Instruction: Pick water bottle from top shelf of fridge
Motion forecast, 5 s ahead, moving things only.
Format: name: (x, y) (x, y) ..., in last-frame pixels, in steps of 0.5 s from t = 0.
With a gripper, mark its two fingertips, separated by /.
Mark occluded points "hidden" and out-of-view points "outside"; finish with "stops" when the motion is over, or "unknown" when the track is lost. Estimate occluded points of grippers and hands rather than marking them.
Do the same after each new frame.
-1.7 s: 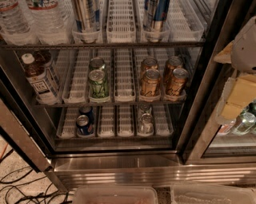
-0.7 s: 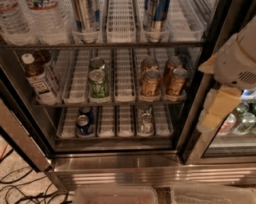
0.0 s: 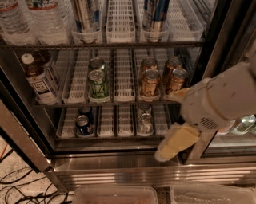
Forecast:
robot gripper with yellow fingers: (158, 158)/(168, 96) (142, 153)/(159, 91) (126, 149)/(150, 87) (114, 144)/(146, 84) (104, 129)/(144, 75) (90, 110)/(137, 59) (90, 96)/(139, 55) (92, 88)/(144, 55) (82, 89)/(135, 53) (67, 91)/(123, 50) (54, 89)/(114, 46)

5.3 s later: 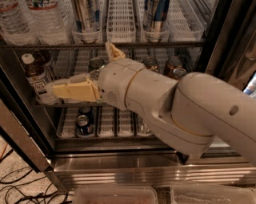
robot gripper with yellow fingers: (46, 88)/(108, 43) (42, 78)/(102, 33) (38, 68)/(100, 24) (30, 63)/(97, 22) (22, 58)/(95, 20) (13, 55)/(90, 18) (3, 55)/(82, 17) (0, 60)/(77, 23) (0, 61)/(77, 31) (0, 61)/(77, 33) (0, 59)/(79, 32)

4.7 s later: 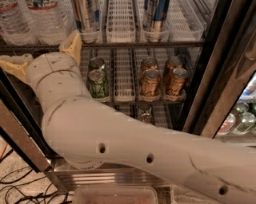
robot gripper with yellow fingers: (0, 59)/(77, 31) (0, 59)/(80, 33) (5, 50)/(87, 35) (13, 47)/(81, 35) (19, 45)/(77, 35) (24, 43)/(72, 34) (23, 43)/(72, 33) (21, 42)/(72, 31) (20, 38)/(67, 25) (18, 36)/(63, 22) (19, 34)/(62, 20)

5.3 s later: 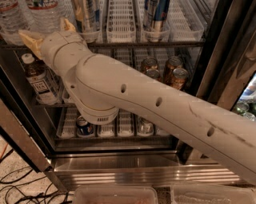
clear plastic water bottle: (46, 15) (46, 15) (46, 15) (46, 15) (46, 16) (46, 17) (46, 16) (45, 14) (42, 12) (38, 14) (34, 21)
robot gripper with yellow fingers: (20, 31)/(63, 18) (24, 24)/(68, 12) (27, 21)/(65, 11) (31, 20)/(63, 11) (31, 19)/(62, 11) (32, 18)/(62, 10) (31, 17)/(62, 8) (30, 14)/(61, 6) (24, 11)/(58, 2) (19, 14)/(55, 3) (18, 26)/(51, 12)

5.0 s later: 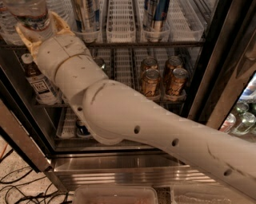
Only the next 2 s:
clear plastic water bottle: (34, 21) (51, 36) (63, 50) (71, 63) (80, 76)
robot gripper with yellow fingers: (18, 26)/(51, 12) (36, 49)/(69, 37) (48, 66)/(78, 53) (56, 80)/(84, 65) (64, 94)/(89, 77)

